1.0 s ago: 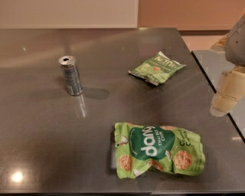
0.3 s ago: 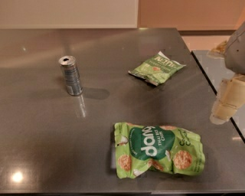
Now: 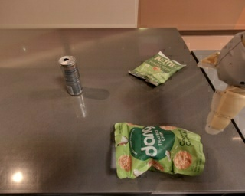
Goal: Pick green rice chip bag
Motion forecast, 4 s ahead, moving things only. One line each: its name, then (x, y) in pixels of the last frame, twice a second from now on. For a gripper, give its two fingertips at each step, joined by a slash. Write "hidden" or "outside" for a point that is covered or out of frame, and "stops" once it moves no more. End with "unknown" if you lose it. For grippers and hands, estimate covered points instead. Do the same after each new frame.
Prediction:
green rice chip bag: (159, 150) (159, 150) (159, 150) (159, 150) (160, 148) (161, 145) (168, 134) (173, 117) (175, 103)
robot gripper: (198, 65)/(210, 132) (183, 83)/(200, 150) (170, 99)/(190, 166) (160, 113)/(179, 172) (158, 119)/(172, 167) (159, 121)/(167, 157) (167, 111)/(173, 143) (172, 93)/(178, 126) (175, 79)/(180, 113)

